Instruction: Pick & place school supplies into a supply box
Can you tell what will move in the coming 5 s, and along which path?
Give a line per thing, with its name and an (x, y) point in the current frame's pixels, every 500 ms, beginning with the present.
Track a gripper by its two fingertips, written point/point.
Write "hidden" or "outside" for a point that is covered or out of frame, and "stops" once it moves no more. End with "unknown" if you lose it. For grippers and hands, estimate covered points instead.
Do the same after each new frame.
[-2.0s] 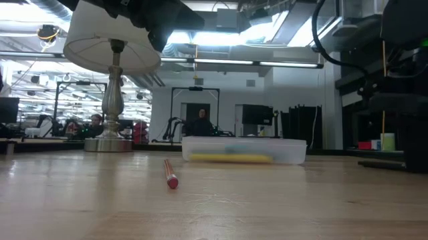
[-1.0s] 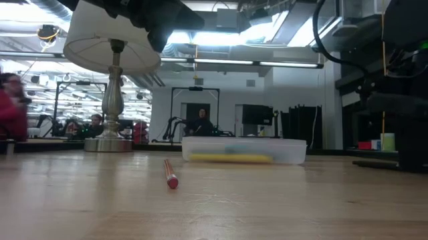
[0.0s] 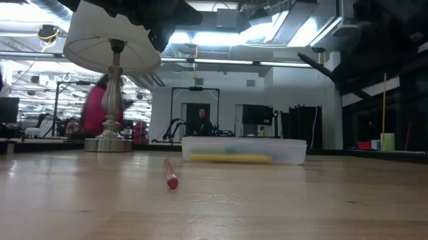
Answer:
black pen: (339, 80) (337, 65) (318, 35) (297, 42) (278, 56) (263, 84) (248, 111) (245, 125) (249, 139) (254, 150) (254, 150)
robot's right gripper: (331, 77)/(332, 79) (333, 66)/(333, 68) (320, 37)/(318, 39) (298, 27)/(296, 30) (274, 56)/(273, 58) (259, 67)/(258, 68) (243, 108)/(243, 108) (245, 127)/(245, 127) (245, 134)/(245, 134) (245, 107)/(245, 108) (271, 94)/(272, 94)

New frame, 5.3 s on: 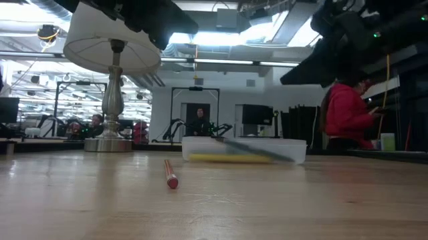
orange pencil: (170, 173) (170, 173) (170, 173) (170, 173) (170, 173) (170, 173) (170, 173) (170, 173) (179, 173) (192, 172) (196, 161)
robot's left gripper: (196, 28)/(196, 28) (193, 47)/(187, 43) (199, 73)/(189, 73) (191, 112)/(172, 113) (184, 123)/(162, 125) (181, 141)/(155, 146) (175, 164)/(147, 168) (174, 169)/(152, 170) (171, 170)/(156, 171) (169, 170)/(165, 171) (171, 169)/(169, 169)
robot's right gripper: (279, 80)/(279, 81) (289, 91)/(289, 92) (287, 87)/(287, 88) stops

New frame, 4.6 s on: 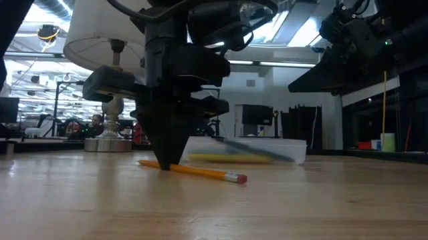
orange pencil: (194, 171) (197, 158) (198, 142) (192, 112) (187, 96) (201, 92) (231, 69) (245, 59) (241, 68) (243, 87) (242, 113)
robot's left gripper: (169, 170)/(166, 170) (170, 168)/(168, 169) (176, 140)/(174, 140) (181, 68)/(179, 67) (163, 106)/(162, 105) (185, 99)/(183, 98) (223, 73)/(223, 72) (240, 63)/(240, 62) (233, 72)/(233, 72) (233, 93)/(233, 93) (234, 112)/(234, 113)
robot's right gripper: (288, 88)/(288, 88) (288, 88)/(288, 88) (288, 88)/(288, 88) (288, 88)/(288, 88) (288, 88)/(288, 88) (288, 88)/(288, 89) (295, 97)/(295, 98) (301, 78)/(300, 79) (301, 62)/(301, 63) (297, 48)/(297, 49) (295, 42)/(295, 43)

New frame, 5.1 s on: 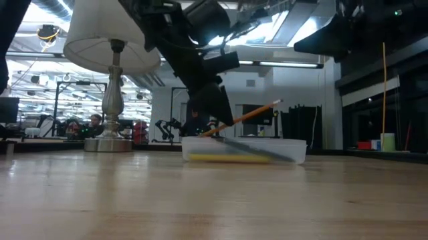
orange pencil: (241, 119) (238, 130) (235, 141) (236, 144) (236, 147) stops
robot's left gripper: (231, 120)/(231, 120) (230, 124)/(230, 125) (231, 124)/(230, 126) (232, 108)/(232, 111) (202, 44)/(202, 44) (151, 45)/(151, 45) (124, 45)/(124, 45) (116, 48)/(116, 48) (114, 43)/(114, 43) (115, 49)/(115, 48) (115, 50)/(115, 50)
robot's right gripper: (294, 45)/(294, 45) (294, 45)/(294, 46) (294, 45)/(294, 46) (294, 46)/(294, 46) (295, 48)/(295, 49) (295, 48)/(295, 49) (294, 47)/(294, 48) (296, 34)/(296, 35) (350, 12)/(348, 14) (355, 30)/(354, 31) (350, 34)/(350, 35)

